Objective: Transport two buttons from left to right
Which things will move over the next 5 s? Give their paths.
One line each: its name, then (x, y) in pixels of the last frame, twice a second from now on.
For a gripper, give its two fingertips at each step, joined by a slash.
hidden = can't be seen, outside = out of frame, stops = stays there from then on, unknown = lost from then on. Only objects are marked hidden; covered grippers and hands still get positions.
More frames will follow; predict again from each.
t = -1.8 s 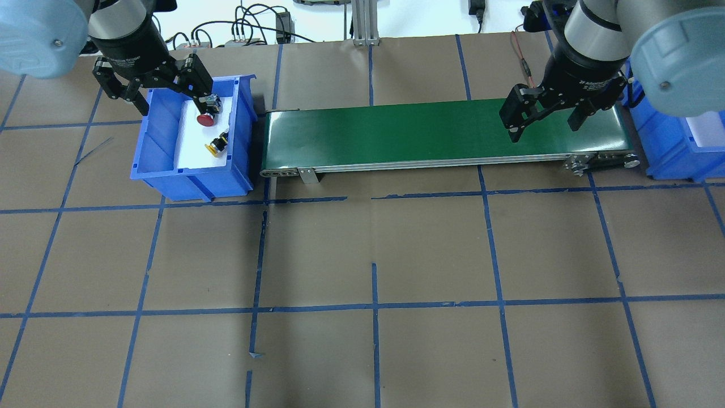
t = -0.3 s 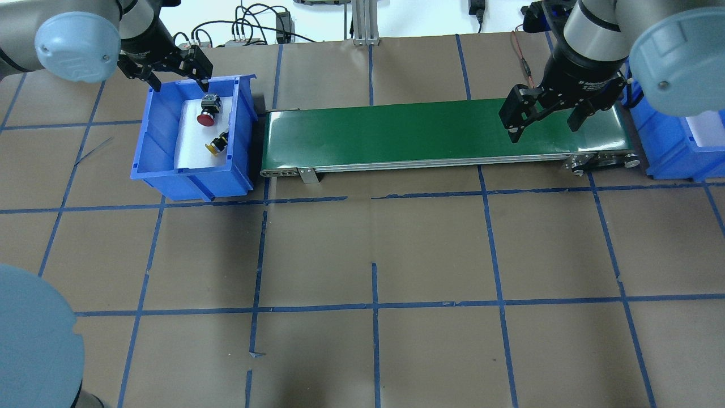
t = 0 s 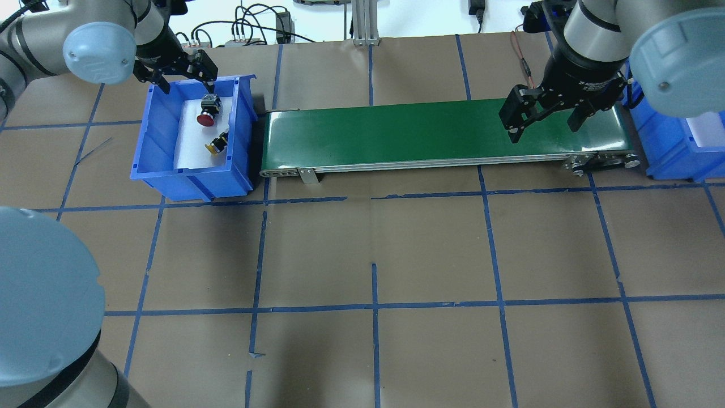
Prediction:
red push button: (208, 110) (208, 110) (208, 110) (208, 110) (208, 110) (209, 105) (195, 85) (183, 67) (219, 74) (260, 83) (291, 95)
robot's left gripper: (170, 89)/(211, 88) (186, 92)/(223, 92) (191, 93)/(225, 94) (198, 100)/(227, 101) (202, 104)/(229, 105) (207, 100)/(223, 101) (194, 80)/(210, 81) (179, 59)/(198, 58) (226, 60)/(247, 60) (260, 79)/(280, 79) (285, 88)/(303, 88)

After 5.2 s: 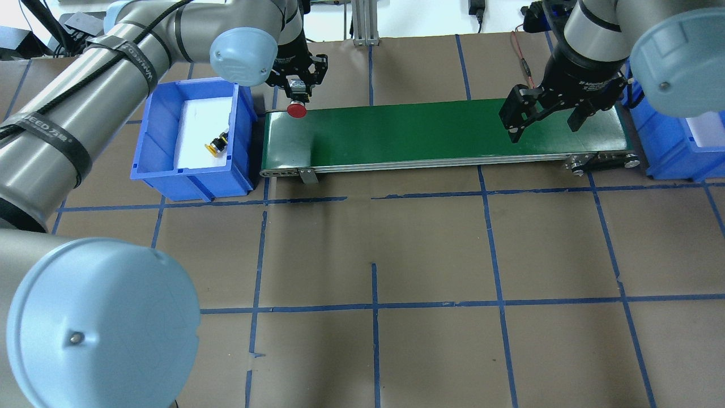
red push button: (298, 99) (312, 109) (319, 114) (325, 114) (331, 114) (337, 113) (343, 112) (349, 112) (355, 112) (361, 111) (365, 111)
robot's left gripper: (290, 93)/(308, 92) (306, 103)/(322, 102) (299, 99)/(331, 98) (258, 81)/(300, 80) (185, 70)/(234, 69) (165, 70)/(211, 77) (143, 65)/(180, 83) (149, 83)/(178, 106) (177, 98)/(201, 118) (193, 113)/(211, 128) (199, 122)/(216, 135)

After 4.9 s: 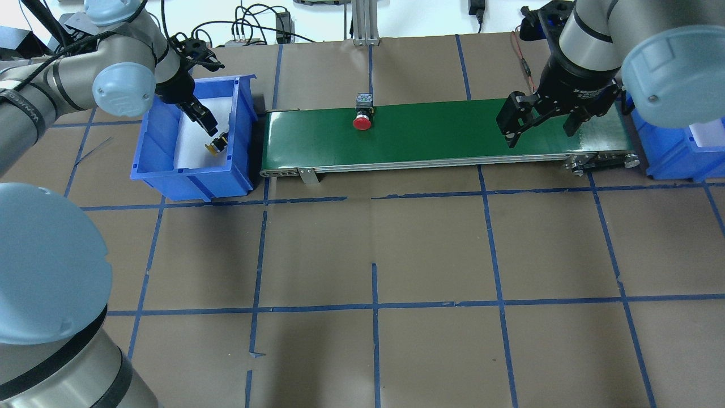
red push button: (364, 111) (372, 111) (378, 110) (384, 110) (390, 110) (395, 109) (401, 109) (407, 109) (418, 106) (430, 104) (441, 101)
yellow push button: (217, 143) (217, 143) (218, 143) (218, 143) (218, 143) (217, 137) (210, 127) (195, 112) (223, 107) (255, 102) (286, 97)
robot's left gripper: (198, 121)/(215, 134) (201, 132)/(219, 144) (202, 137)/(220, 149) (205, 141)/(223, 153) (209, 144)/(222, 153) (209, 142)/(219, 148) (201, 131)/(211, 138) (185, 116)/(196, 123) (178, 100)/(190, 106) (216, 89)/(230, 94) (277, 99)/(290, 104)
robot's right gripper: (511, 143)/(564, 133) (511, 142)/(565, 132) (511, 142)/(565, 132) (507, 132)/(561, 125) (477, 116)/(525, 121) (440, 99)/(481, 105) (402, 94)/(440, 99) (399, 96)/(438, 98) (397, 106)/(435, 107) (405, 110)/(430, 110) (428, 105)/(444, 104)

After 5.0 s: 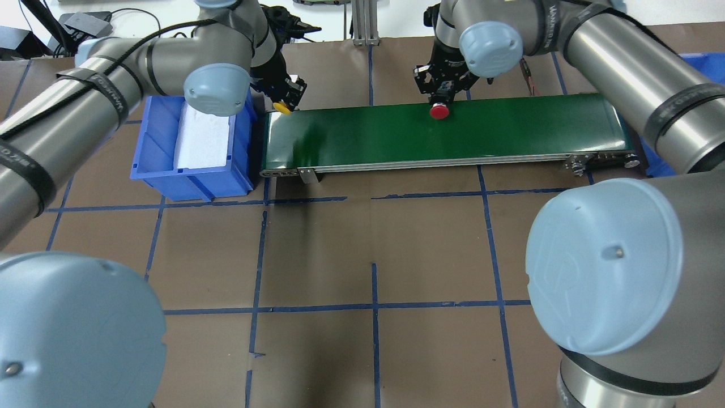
red push button: (442, 101) (529, 80) (635, 74) (708, 86) (710, 93) (699, 105) (692, 112) (693, 114) stops
yellow push button: (289, 96) (293, 113) (295, 114) (302, 113) (307, 113) (312, 112) (318, 112) (321, 112) (327, 111) (334, 111) (340, 111)
robot's left gripper: (278, 102)/(292, 107) (281, 117)/(294, 122) (260, 104)/(292, 117) (244, 87)/(282, 102) (223, 77)/(263, 90) (211, 79)/(254, 93) (184, 76)/(231, 87) (181, 83)/(228, 93) (189, 92)/(237, 98) stops
robot's right gripper: (433, 103)/(449, 102) (518, 81)/(535, 77) (628, 75)/(644, 70) (706, 84)/(723, 79) (704, 92)/(720, 87) (690, 103)/(705, 99) (681, 112)/(695, 108) (683, 115)/(698, 112) (688, 118)/(703, 114) (685, 119)/(700, 116) (681, 118)/(704, 112)

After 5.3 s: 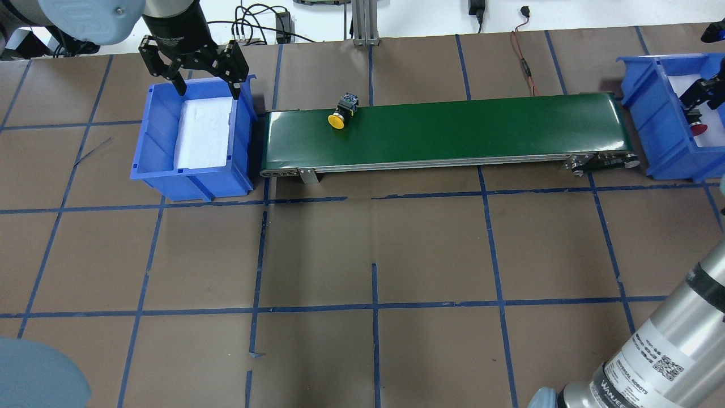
yellow push button: (343, 111) (349, 110) (355, 110) (360, 110) (365, 110) (372, 109) (376, 109) (383, 109) (388, 109) (393, 109) (410, 103)
robot's right gripper: (686, 110)/(715, 103) (680, 72)/(712, 62) (591, 41)/(621, 27) (505, 47)/(537, 38) (453, 65)/(487, 65) (428, 80)/(460, 89) (401, 87)/(432, 98) (389, 89)/(419, 100) (384, 88)/(415, 100) (385, 94)/(415, 104) (393, 100)/(413, 106)

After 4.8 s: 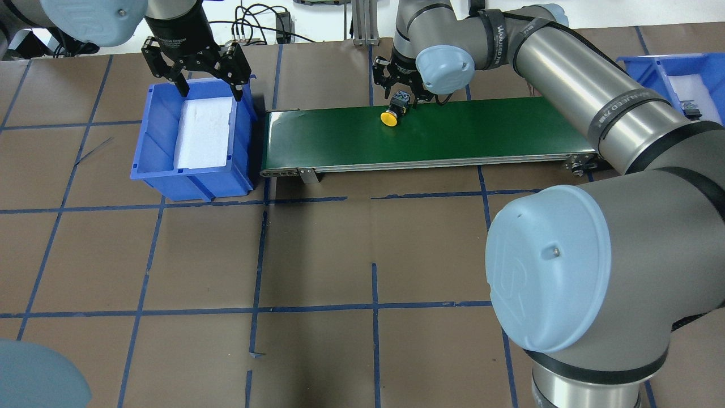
yellow push button: (395, 109) (427, 97) (458, 86) (554, 69) (637, 66) hidden hidden (705, 84) (693, 93) stops
robot's right gripper: (388, 97)/(416, 106) (396, 102)/(412, 106) (442, 81)/(459, 83) (540, 62)/(558, 60) (641, 55)/(660, 51) (711, 55)/outside (707, 64)/(724, 59) (688, 76)/(704, 72) (677, 84)/(693, 80) stops

